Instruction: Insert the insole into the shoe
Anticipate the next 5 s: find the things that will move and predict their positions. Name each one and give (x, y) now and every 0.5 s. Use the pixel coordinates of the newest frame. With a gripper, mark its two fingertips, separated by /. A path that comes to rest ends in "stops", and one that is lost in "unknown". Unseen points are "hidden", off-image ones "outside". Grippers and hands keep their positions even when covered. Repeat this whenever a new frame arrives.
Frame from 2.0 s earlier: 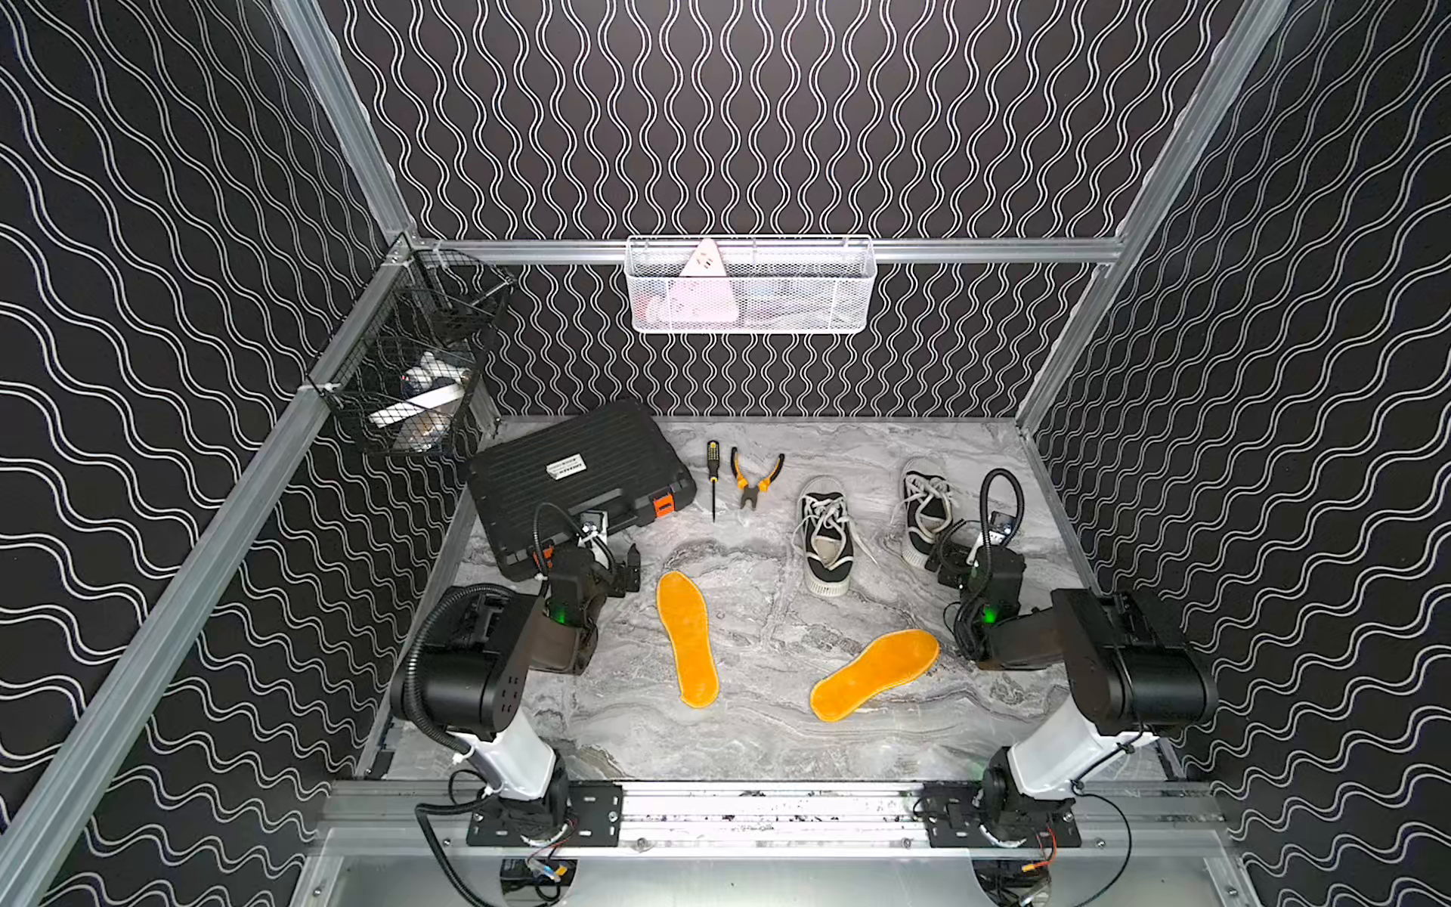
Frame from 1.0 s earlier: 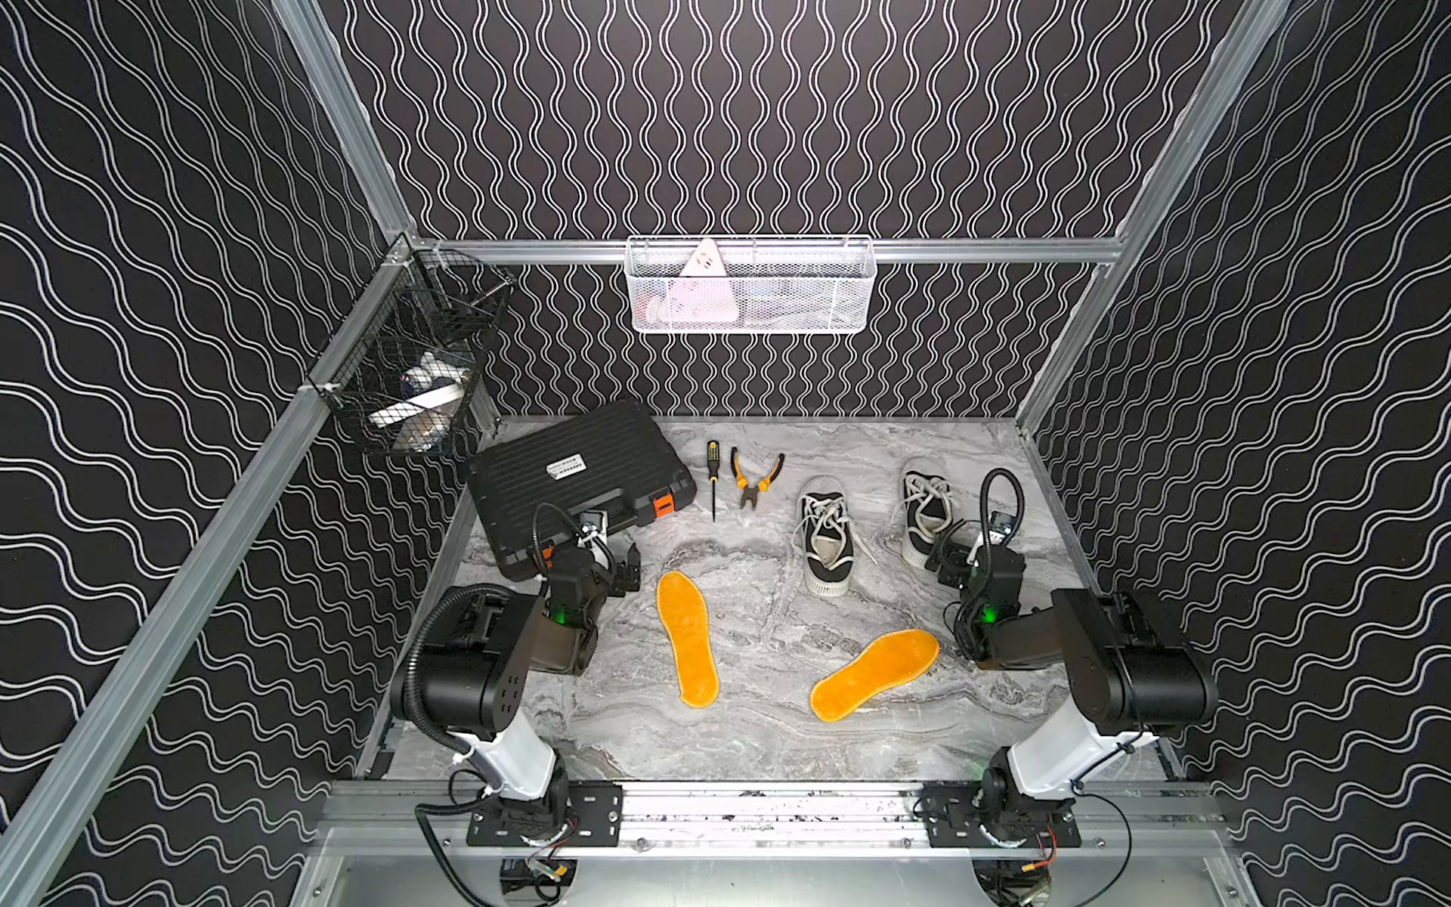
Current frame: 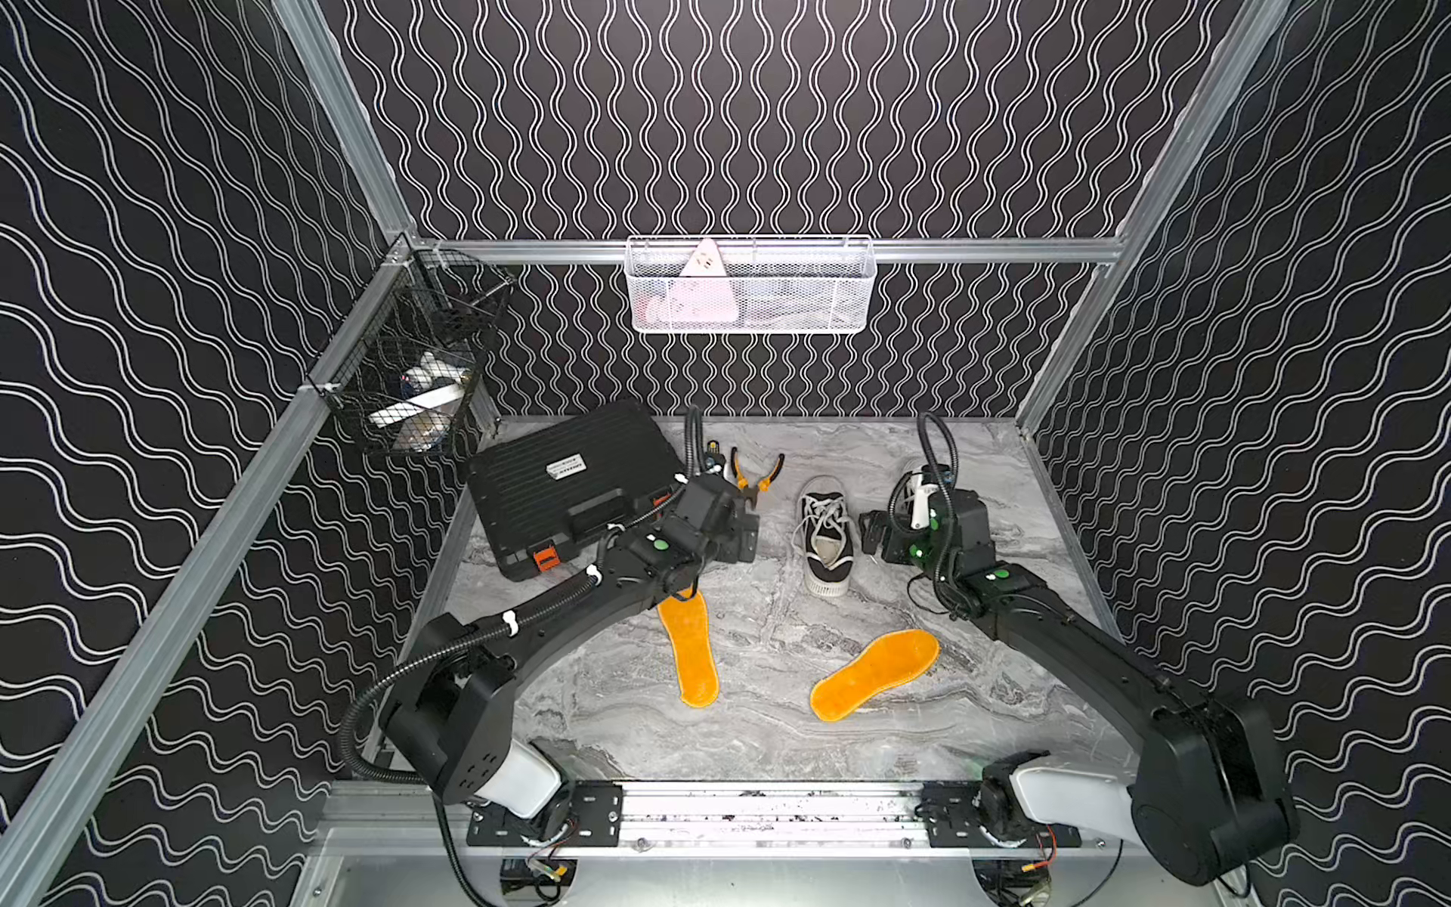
black sneaker with white laces: (825, 537) (825, 537) (825, 537) (823, 541) (820, 547) (815, 555) (806, 570) stops
robot's left gripper: (690, 516)/(748, 527) (693, 559)/(749, 565) (704, 567)/(761, 570) (740, 568)/(796, 573) (769, 557)/(817, 563) (784, 547)/(790, 547) (770, 578)/(775, 577) (763, 566)/(788, 571) (798, 579)/(812, 594) (794, 572)/(806, 587) (790, 575)/(801, 590)
robot's right gripper: (862, 519)/(913, 526) (838, 550)/(873, 556) (837, 541)/(857, 543) (837, 545)/(844, 547) (833, 559)/(837, 560) (834, 558)/(838, 559) (819, 557)/(824, 558) (823, 555)/(841, 559) (865, 547)/(886, 558) (870, 552)/(891, 564) (869, 557)/(891, 570)

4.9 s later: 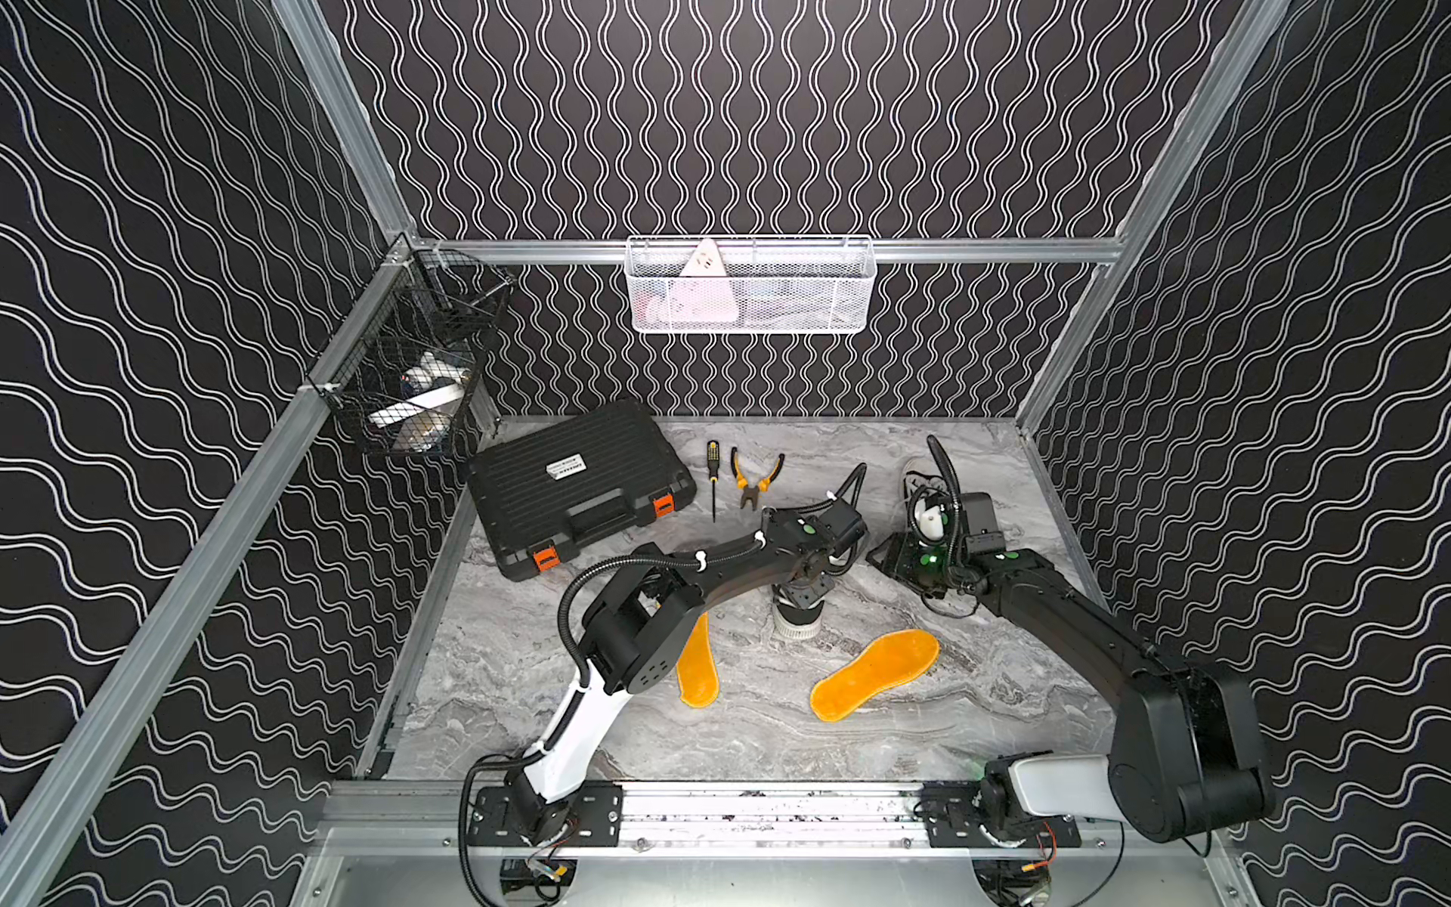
black sneaker with white laces: (800, 578) (796, 567) (796, 562) (796, 556) (793, 547) (791, 544) (791, 544) (793, 534) (794, 529) (788, 551) (791, 565)
robot's left gripper: (788, 573)/(803, 592) (789, 547)/(790, 548) (796, 576)/(804, 585) (781, 565)/(798, 584) (789, 554)/(791, 556) (792, 539)/(793, 540) (779, 546)/(792, 559) (779, 530)/(797, 546) (794, 534)/(795, 535) (791, 567)/(792, 567) (808, 570)/(809, 570)
robot's right gripper: (868, 556)/(890, 569) (860, 585)/(885, 600) (847, 580)/(874, 597) (855, 568)/(881, 586) (855, 571)/(880, 588) (854, 580)/(878, 596) (852, 571)/(878, 587) (849, 575)/(875, 590) (850, 575)/(875, 590) (855, 587)/(880, 601) (843, 602)/(869, 618)

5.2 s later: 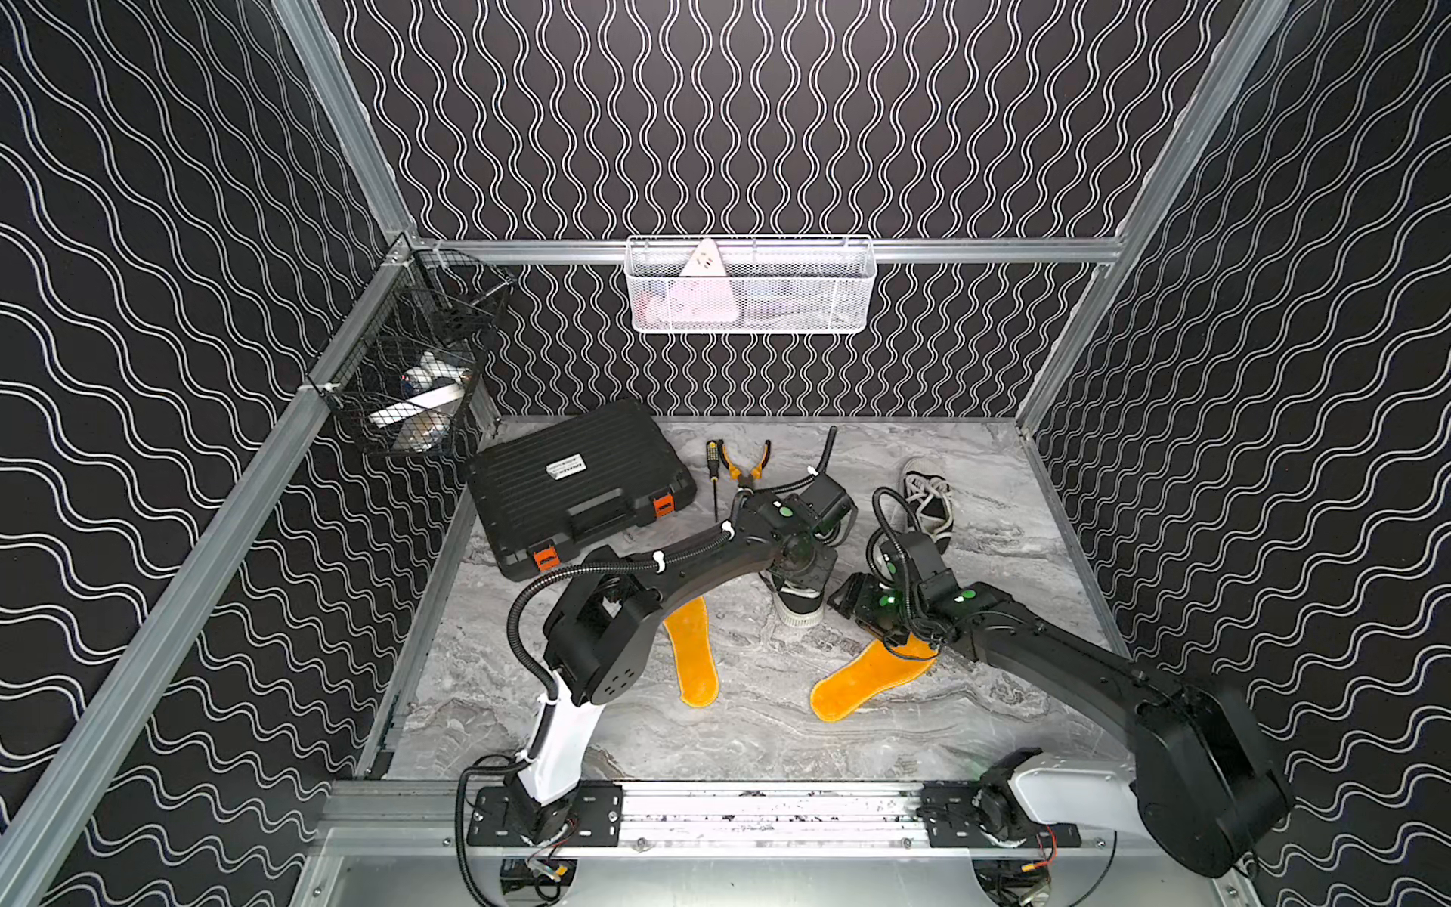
robot's left gripper: (806, 571)/(807, 571) (764, 542)/(786, 551) (764, 543)/(790, 555) (779, 556)/(791, 562) (768, 589)/(774, 592) (784, 578)/(797, 586) (796, 585)/(814, 598) (792, 587)/(808, 600) (792, 568)/(794, 569) (779, 564)/(781, 565) (778, 563)/(781, 564)
robot's right gripper: (830, 600)/(857, 617) (814, 579)/(839, 595) (821, 583)/(830, 589) (830, 585)/(837, 590) (829, 594)/(837, 597) (825, 590)/(837, 594) (831, 585)/(844, 591) (832, 586)/(844, 592) (832, 588)/(844, 593) (835, 570)/(852, 576) (821, 574)/(851, 581)

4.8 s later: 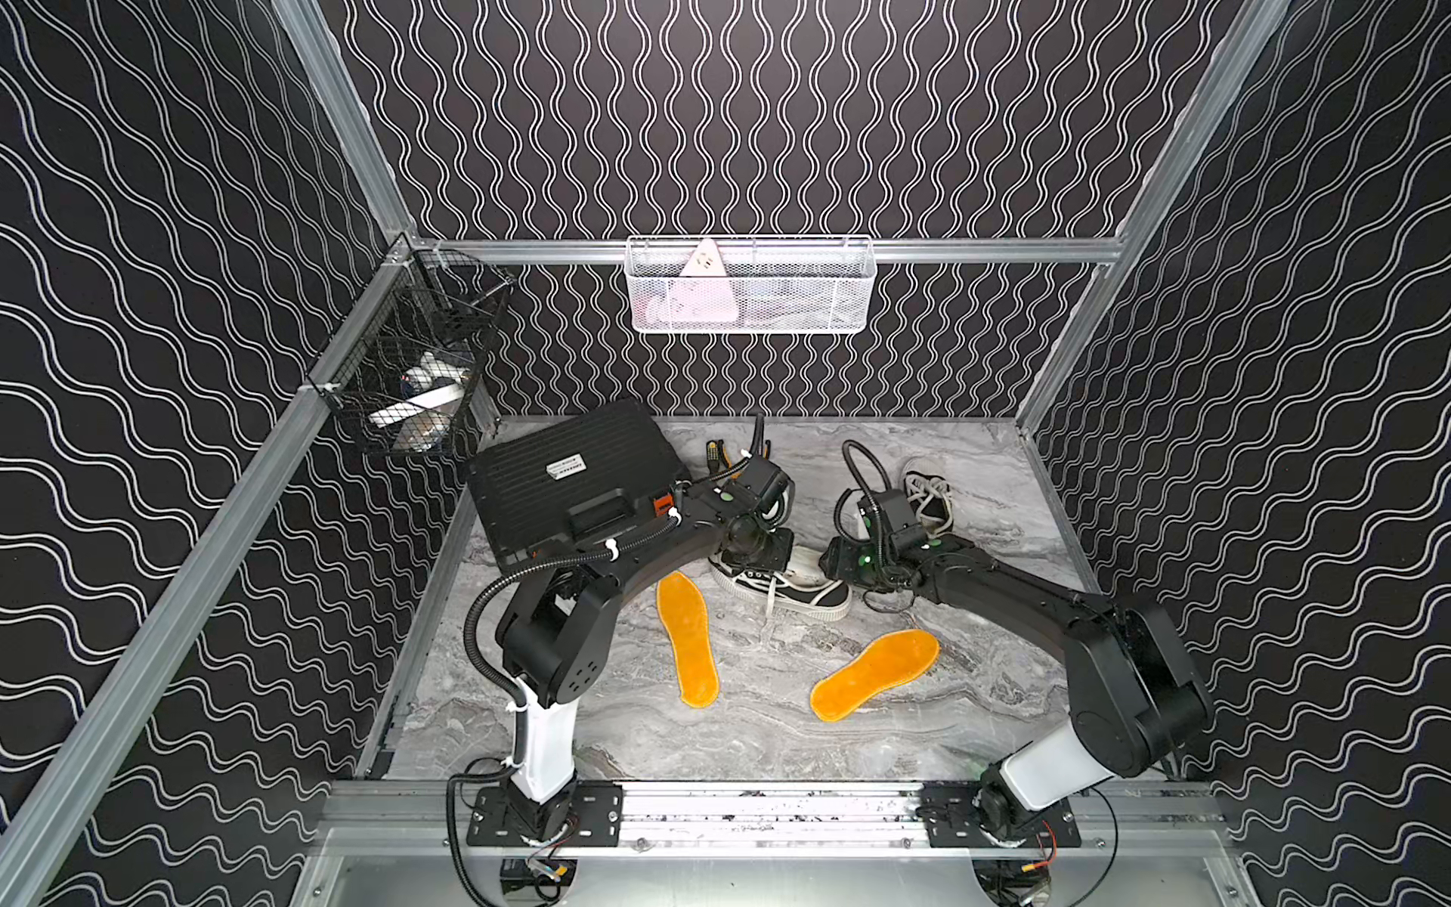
robot's left gripper: (778, 565)/(780, 565) (767, 556)/(769, 557) (750, 564)/(752, 564) (751, 561)/(757, 561) (750, 554)/(775, 557) (672, 584)/(704, 583) (673, 591)/(704, 589) (669, 578)/(702, 577) (659, 587)/(690, 585) (679, 557)/(711, 557) (708, 540)/(739, 546)
robot's right gripper: (819, 564)/(848, 571) (843, 580)/(859, 584) (844, 577)/(857, 580) (831, 570)/(852, 577) (833, 557)/(857, 565) (833, 571)/(857, 578) (850, 618)/(876, 625) (876, 615)/(902, 626) (886, 632)/(912, 646) (901, 668)/(928, 686) (917, 654)/(920, 656)

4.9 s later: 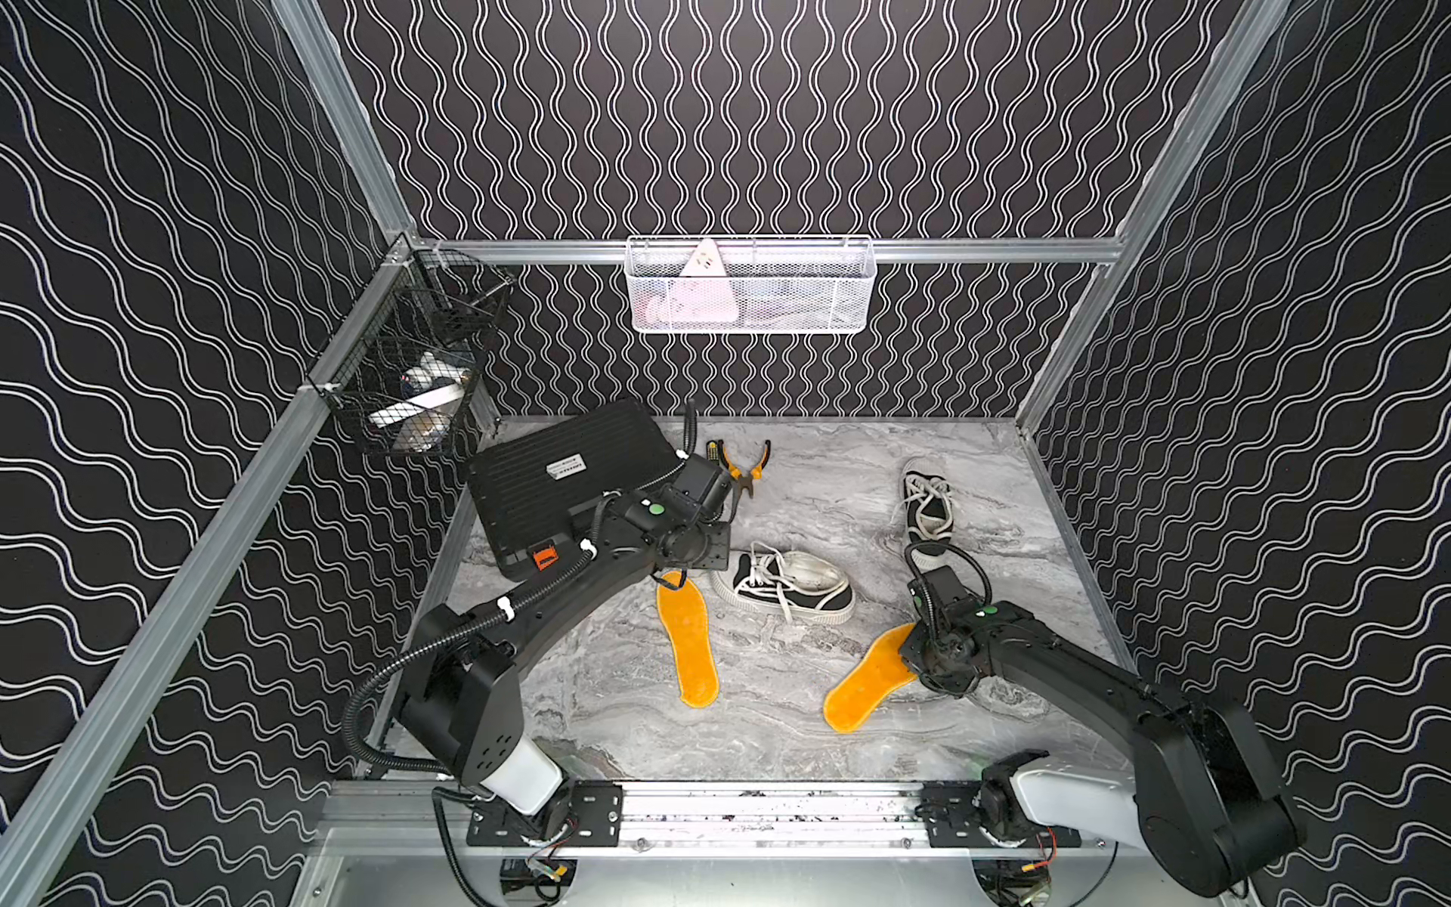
orange insole: (880, 673) (857, 648) (834, 622) (813, 620) (809, 614) (809, 603) stops
robot's left gripper: (693, 548)/(725, 551) (748, 526)/(788, 549) (785, 531)/(808, 568) (791, 553)/(803, 576) (789, 563)/(797, 579) (793, 571)/(794, 573) (796, 566)/(797, 567) (788, 551)/(789, 553) (796, 567)/(797, 568) (793, 565)/(794, 567) (785, 557)/(787, 558)
robot's right gripper: (914, 665)/(923, 672) (911, 590)/(912, 590) (858, 575)/(859, 575) (822, 579)/(823, 578) (820, 575)/(821, 574) (816, 579)/(838, 565) (795, 592)/(816, 573) (786, 602)/(812, 576) (777, 589)/(808, 555) (777, 587)/(800, 561) (761, 597)/(792, 562)

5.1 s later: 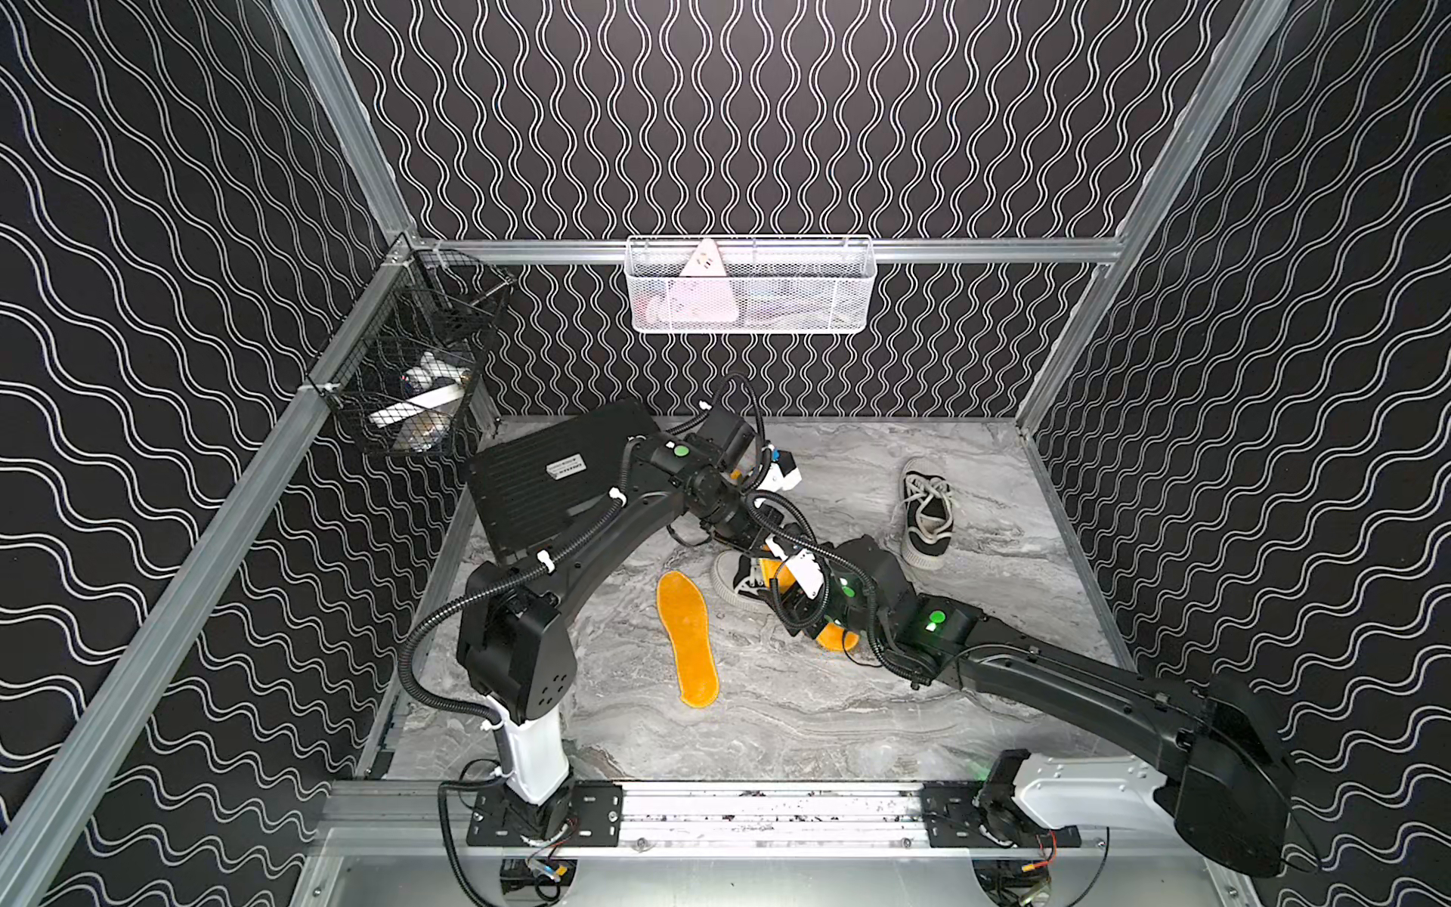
orange insole: (807, 596) (797, 586) (788, 578) (782, 569) (791, 569) (798, 567) (806, 582) (811, 590) (816, 599) (815, 596) (809, 583)
robot's right gripper: (760, 593)/(792, 558) (758, 574)/(790, 542) (750, 558)/(785, 528) (743, 560)/(785, 521) (786, 588)/(827, 548) (803, 575)/(827, 542) (807, 564)/(826, 539) (802, 560)/(808, 547) (790, 574)/(794, 566) (775, 601)/(795, 571) (763, 594)/(792, 558)

